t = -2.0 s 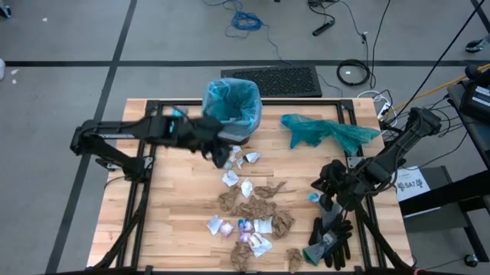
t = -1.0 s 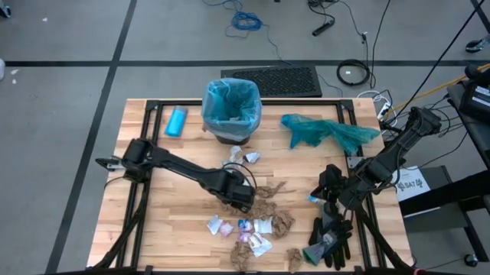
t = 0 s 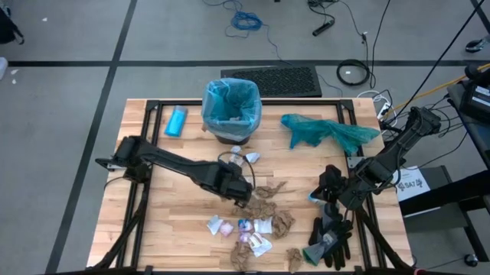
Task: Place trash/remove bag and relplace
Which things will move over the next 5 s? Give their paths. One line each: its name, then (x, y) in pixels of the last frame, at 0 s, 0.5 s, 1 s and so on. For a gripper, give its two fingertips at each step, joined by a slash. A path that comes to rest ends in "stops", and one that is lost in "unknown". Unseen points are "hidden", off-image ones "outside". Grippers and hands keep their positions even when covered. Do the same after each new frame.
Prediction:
crumpled brown paper wad: (238, 194) (237, 157) (232, 103) (233, 113) (231, 114) stops
twisted brown paper with a tail: (268, 190) (268, 190) (268, 190) (268, 190) (268, 190) (268, 190) (268, 190) (268, 190) (268, 190) (266, 186) (257, 164)
robot's left gripper: (231, 188)/(231, 188) (231, 141)/(231, 141) (227, 102)/(228, 103) (222, 85)/(227, 90) (229, 112)/(233, 118) (232, 152)/(232, 152) (232, 193)/(233, 193) (224, 198)/(224, 198) (204, 187)/(204, 187) (197, 184)/(197, 184) (196, 184)/(196, 184)
robot's right gripper: (310, 196)/(310, 196) (307, 189)/(307, 189) (303, 180)/(303, 180) (301, 176)/(301, 176) (300, 174)/(300, 174) (300, 187)/(300, 187) (293, 199)/(293, 199) (274, 194)/(274, 190) (259, 195)/(260, 187) (263, 197)/(264, 189) (266, 192)/(266, 191)

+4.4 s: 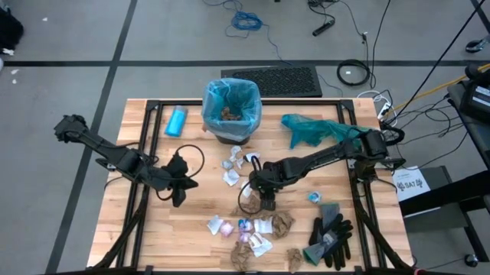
twisted brown paper with a tail: (268, 190) (259, 168) (250, 146) (240, 125) (231, 103) (232, 104) (231, 117) stops
robot's left gripper: (198, 185)/(198, 185) (196, 184)/(196, 184) (199, 174)/(199, 175) (205, 175)/(205, 176) (206, 175)/(207, 176) (206, 177)/(206, 178) (206, 177)/(206, 178) (206, 177)/(206, 178) (206, 177)/(206, 178) (206, 179)/(206, 180) (205, 183)/(205, 185)
robot's right gripper: (261, 196)/(262, 188) (266, 194)/(266, 194) (259, 170)/(259, 170) (237, 124)/(237, 124) (227, 97)/(227, 97) (229, 94)/(234, 90) (248, 97)/(254, 91) (286, 149)/(291, 142) (294, 198)/(299, 191) (287, 219)/(292, 212) (284, 225)/(292, 214)

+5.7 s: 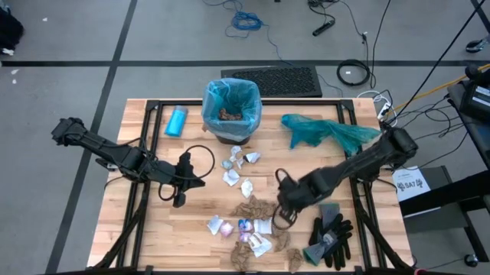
crumpled brown paper piece: (282, 210) (272, 154) (245, 119) (228, 102) (235, 114) stops
crumpled brown paper napkin: (281, 238) (281, 238) (281, 238) (281, 238) (281, 238) (281, 238) (281, 238) (281, 238) hidden (275, 242) (266, 203)
robot's left gripper: (205, 184)/(205, 185) (205, 184)/(205, 185) (208, 176)/(208, 177) (209, 174)/(209, 175) (209, 174)/(209, 175) (208, 175)/(208, 176) (207, 181)/(207, 182) stops
robot's right gripper: (291, 205)/(291, 205) (274, 157)/(274, 157) (244, 116)/(244, 116) (229, 104)/(231, 101) (241, 98)/(245, 90) (264, 136)/(269, 129) (271, 190)/(277, 183) (281, 236)/(288, 229) (278, 240)/(285, 233) (284, 238)/(285, 237) (267, 182)/(267, 182)

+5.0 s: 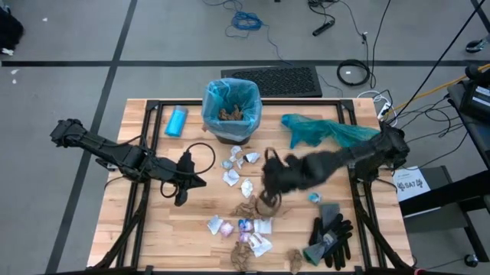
crumpled brown paper napkin: (266, 203) (234, 132) (228, 108) (227, 99) (229, 99) (232, 98) (228, 109) (229, 114) stops
robot's right gripper: (267, 182)/(267, 182) (232, 130)/(232, 130) (229, 96)/(229, 96) (224, 97)/(229, 92) (228, 97)/(233, 91) (231, 99)/(236, 93) (227, 97)/(238, 86) (230, 93)/(241, 80) (266, 121)/(276, 110) (271, 160)/(276, 155) (280, 204)/(288, 199)

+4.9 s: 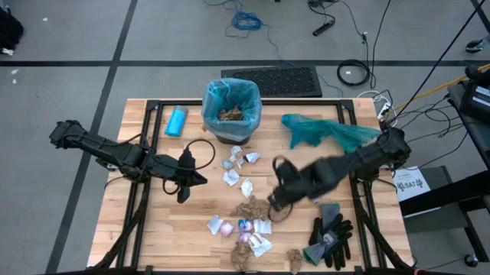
small brown paper wad: (295, 260) hidden hidden hidden hidden (233, 112) (228, 112) (221, 112) stops
robot's left gripper: (207, 181)/(207, 182) (206, 183)/(206, 184) (208, 186)/(208, 187) (209, 188)/(209, 189) (210, 187)/(210, 188) (214, 171)/(214, 172) (217, 165)/(218, 166) (222, 162)/(223, 163) (222, 165)/(223, 166) (221, 167)/(221, 168) (217, 173)/(217, 174)
robot's right gripper: (278, 194)/(286, 189) (283, 241)/(291, 237) (286, 259)/(295, 255) (291, 252)/(292, 251) (267, 185)/(267, 185) (236, 122)/(236, 122) (226, 102)/(227, 101) (227, 102)/(231, 95) (269, 113)/(275, 108) (302, 154)/(308, 151) (315, 186)/(321, 185)

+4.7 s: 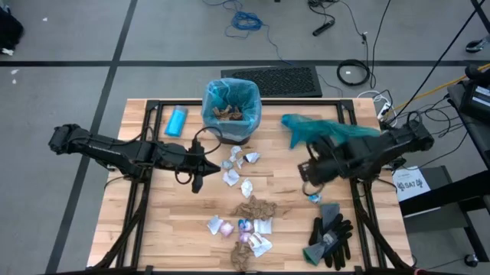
blue and white paper ball: (314, 197) (314, 197) (314, 197) (300, 182) (283, 163) (266, 144) (234, 104) (233, 113) hidden hidden hidden
robot's left gripper: (220, 169)/(220, 170) (217, 171)/(217, 172) (217, 167)/(217, 168) (218, 167)/(218, 168) (217, 169)/(218, 170) (216, 170)/(216, 170) (214, 171)/(215, 172) (208, 171)/(208, 172) stops
robot's right gripper: (311, 165)/(316, 163) (318, 197)/(324, 195) (313, 197)/(324, 189) (310, 200)/(315, 194) (295, 194)/(295, 193) (263, 142)/(264, 141) (229, 100)/(231, 97) (229, 96)/(237, 89) (255, 105)/(261, 99) (274, 154)/(274, 153) (294, 196)/(294, 196)

